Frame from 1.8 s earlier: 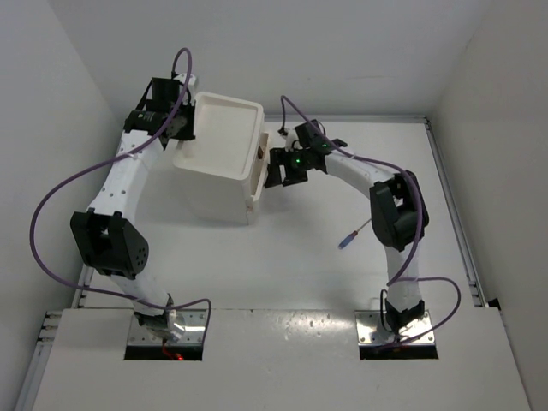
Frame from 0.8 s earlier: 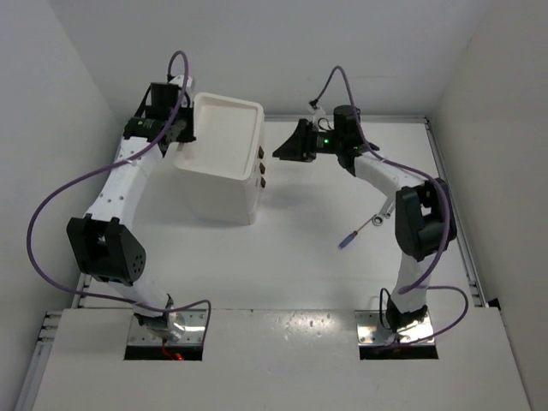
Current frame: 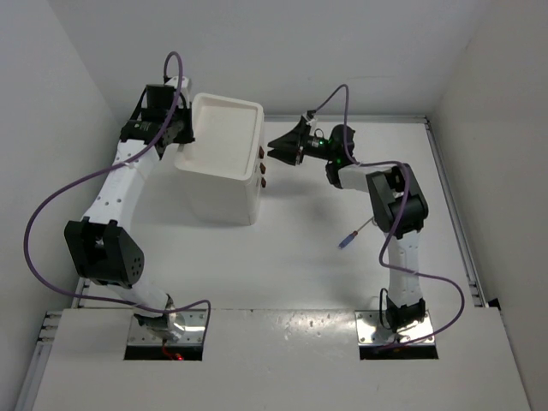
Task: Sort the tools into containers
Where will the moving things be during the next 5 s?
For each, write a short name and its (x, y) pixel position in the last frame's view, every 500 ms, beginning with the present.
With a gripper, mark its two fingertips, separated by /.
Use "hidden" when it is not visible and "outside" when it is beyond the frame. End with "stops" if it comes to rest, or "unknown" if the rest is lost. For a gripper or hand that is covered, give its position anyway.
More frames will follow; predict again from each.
white top drawer: (235, 150) (235, 150) (235, 150) (241, 149) (261, 152) (267, 152) stops
robot's left gripper: (189, 134)/(194, 134) (190, 134)/(194, 134) (190, 134)/(194, 134) (189, 134)/(193, 134) (187, 134)/(191, 134) (175, 141)/(200, 139) (172, 108)/(202, 108) (130, 112)/(168, 109) (117, 135)/(154, 127) (112, 140)/(149, 130) (117, 144)/(153, 134)
robot's right gripper: (268, 145)/(267, 153) (265, 152)/(265, 160) (260, 151)/(259, 155) (269, 151)/(269, 151) (292, 154)/(292, 154) (303, 148)/(301, 159) (312, 144)/(317, 148) (350, 188)/(360, 192) (353, 232)/(361, 238) (349, 236)/(357, 242) (346, 238)/(355, 243)

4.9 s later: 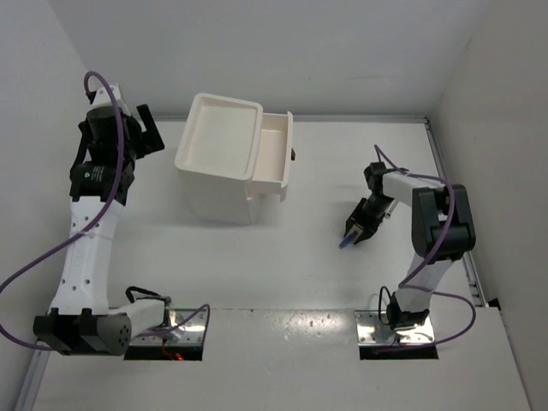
white top drawer: (268, 152) (268, 152) (268, 152) (268, 152) (268, 152) (268, 152) (268, 152) (268, 152) (268, 152) (265, 152) (246, 151)
blue-handled screwdriver: (355, 233) (352, 232) (342, 191) (308, 138) (279, 132) (269, 143) (268, 153) (269, 160) (269, 160) (267, 160) hidden
robot's left gripper: (116, 143)/(152, 133) (118, 147)/(154, 137) (121, 147)/(156, 138) (132, 146)/(166, 139) (135, 147)/(169, 140) (134, 147)/(168, 140) (135, 147)/(168, 140) (150, 131)/(183, 129) (180, 142)/(200, 145) (187, 141)/(192, 142) (188, 141)/(193, 142)
robot's right gripper: (346, 237)/(355, 243) (346, 238)/(351, 240) (341, 209)/(345, 210) (306, 135)/(308, 134) (274, 146)/(276, 147) (268, 150)/(270, 152) (265, 140)/(273, 145) (320, 137)/(328, 138) (314, 166)/(321, 165) (295, 165)/(302, 162) (270, 164)/(277, 160)

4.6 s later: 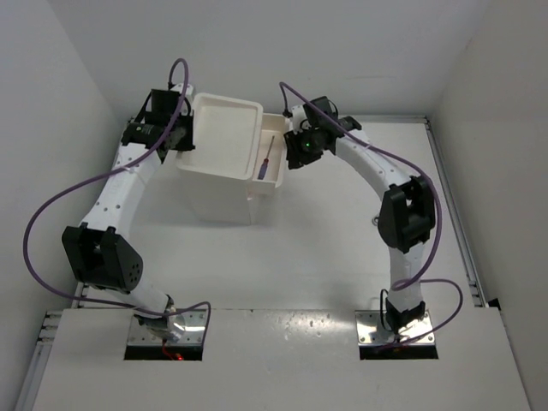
white drawer cabinet with tray top: (221, 158) (221, 158) (223, 158) (227, 159) (235, 160) (240, 161) stops
white middle drawer: hidden (235, 165) (236, 165) (240, 165) (247, 166) (252, 167) stops
white top drawer: (264, 152) (239, 151) (237, 150) (240, 150) (247, 151) (252, 152) stops
robot's left gripper: (187, 141)/(192, 142) (188, 141)/(193, 142) (191, 142)/(195, 142) (193, 144)/(198, 143) (205, 148)/(210, 148) (203, 148)/(226, 146) (159, 104)/(193, 100) (148, 138)/(181, 133) (148, 140)/(180, 134) (149, 142)/(181, 136) (151, 145)/(183, 139)
robot's right gripper: (289, 167)/(297, 163) (265, 163)/(272, 159) (266, 157)/(280, 155) (320, 135)/(342, 135) (341, 160)/(364, 164) (352, 165)/(374, 172) (369, 184)/(392, 192) (379, 195)/(391, 200) (384, 191)/(397, 196) stops

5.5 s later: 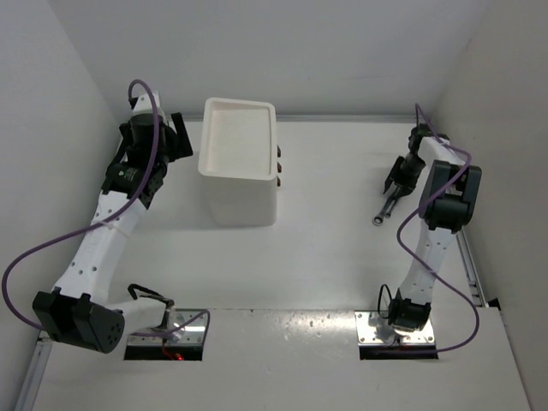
large silver ring wrench: (390, 199) (390, 200) (390, 200) (364, 194) (351, 176) (329, 120) (284, 104) (252, 118) (240, 143) stops
robot's left gripper: (150, 145)/(182, 139) (152, 145)/(183, 139) (153, 146)/(184, 140) (153, 147)/(185, 141) (152, 149)/(183, 144) (152, 149)/(184, 145) (155, 149)/(186, 146) (155, 154)/(186, 151) stops
robot's right gripper: (386, 194)/(395, 199) (389, 198)/(397, 202) (391, 200)/(392, 201) (365, 195)/(368, 195) (351, 177)/(353, 178) (328, 124)/(330, 124) (286, 97)/(287, 96) (250, 118)/(252, 118) (239, 138)/(240, 138) (235, 137)/(244, 133) (243, 139)/(250, 136)

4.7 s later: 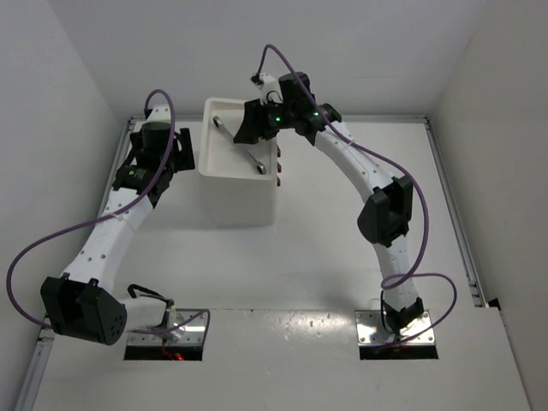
small silver ring wrench: hidden hidden hidden (398, 205) (398, 205) (398, 205) (398, 205) (401, 205) (384, 194) (347, 142) (293, 83)
robot's left gripper: (153, 157)/(184, 155) (153, 158)/(184, 156) (154, 158)/(184, 156) (146, 157)/(179, 153) (143, 163)/(176, 158) (144, 166)/(177, 160) (145, 166)/(177, 161) (145, 167)/(177, 162) (147, 167)/(178, 162) (150, 167)/(181, 162) (155, 167)/(186, 162)
robot's right gripper: (236, 139)/(247, 135) (244, 141)/(250, 138) (257, 130)/(266, 126) (358, 147)/(379, 149) (380, 202)/(391, 207) (393, 204)/(403, 209) (393, 206)/(402, 211) (400, 210)/(401, 210) (384, 204)/(384, 205) (353, 155)/(354, 155) (291, 84)/(292, 84)

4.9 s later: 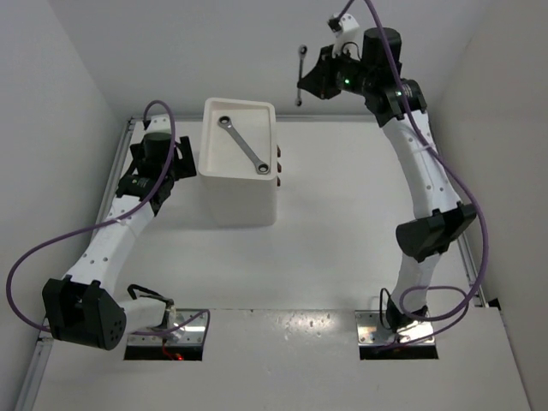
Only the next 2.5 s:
small silver ring wrench: (301, 76) (262, 111) (251, 120) (246, 130) stops
robot's right gripper: (300, 83)/(301, 83) (262, 117)/(263, 117) (254, 125)/(254, 124) (254, 132)/(255, 132) (254, 121)/(272, 112) (346, 151)/(377, 145)

